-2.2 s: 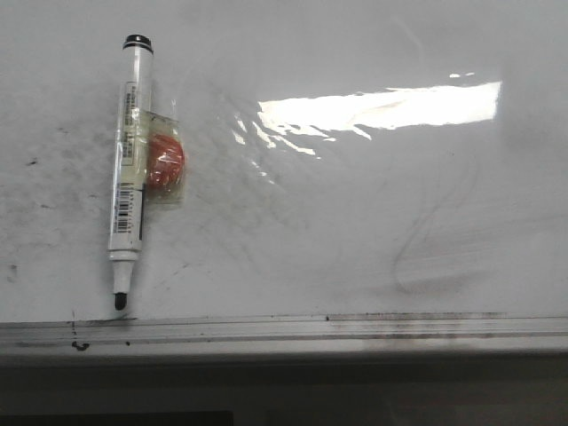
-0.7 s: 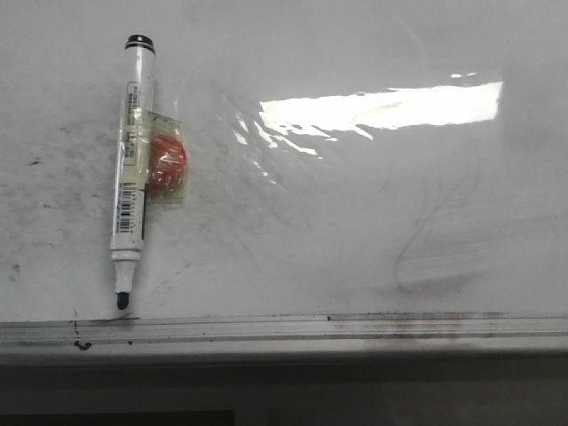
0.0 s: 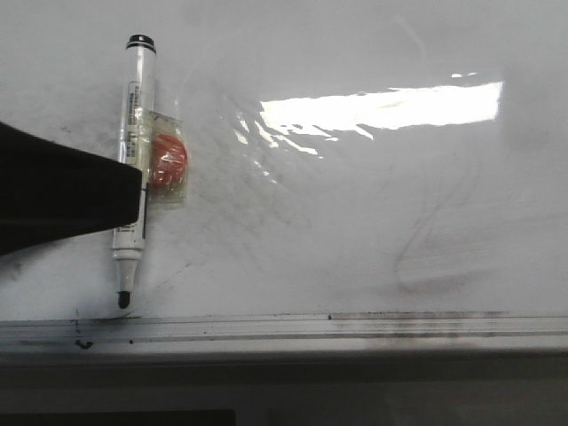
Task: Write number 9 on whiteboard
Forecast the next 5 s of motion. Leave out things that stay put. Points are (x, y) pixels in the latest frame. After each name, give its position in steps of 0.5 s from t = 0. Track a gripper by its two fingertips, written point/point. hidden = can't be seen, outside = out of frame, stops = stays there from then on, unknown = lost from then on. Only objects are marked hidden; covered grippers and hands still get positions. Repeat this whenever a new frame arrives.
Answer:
white marker with taped red magnet: (131, 170) (134, 170) (171, 162) (228, 163) (245, 144) (263, 117) (289, 60) (304, 26) (247, 5) (267, 9) (298, 98)
left black gripper: (139, 196)/(122, 188) (165, 227)/(146, 215) (174, 227)/(162, 217) (195, 243)/(178, 213) (207, 222)/(191, 185) (198, 188)/(183, 147) (112, 98)/(95, 70) (60, 44)/(43, 25) outside outside outside
right black gripper: outside outside outside (534, 58)/(552, 78) (392, 82)/(414, 94) (284, 90)/(310, 96) (312, 36)/(339, 44) (328, 4)/(357, 12) outside outside (305, 60)/(342, 74)

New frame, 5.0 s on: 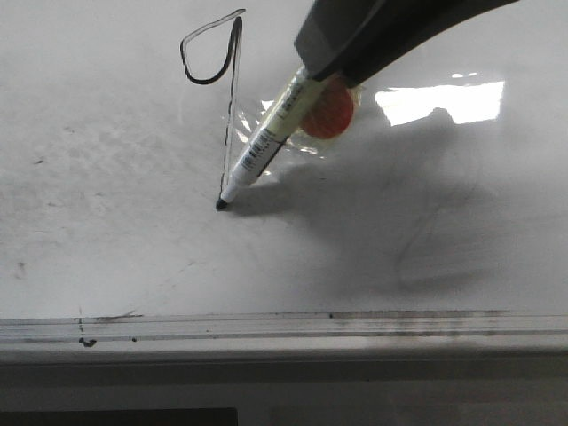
white marker with taped red magnet: (298, 98) (272, 87) (260, 92) (252, 91) (139, 60) (56, 82) (52, 102) (51, 108) stops
left black gripper: outside (164, 160)/(130, 96) (219, 171)/(190, 128) (240, 174)/(215, 140) (145, 121)/(126, 117) (70, 128)/(57, 143) (73, 151)/(54, 167) (77, 159)/(55, 176) outside outside outside
right black gripper: (305, 60)/(343, 75) (283, 34)/(327, 50) (272, 39)/(317, 57) (261, 32)/(308, 52) (297, 11)/(321, 22) (324, 0)/(332, 5) (324, 0)/(331, 3) (324, 0)/(331, 3) outside outside outside

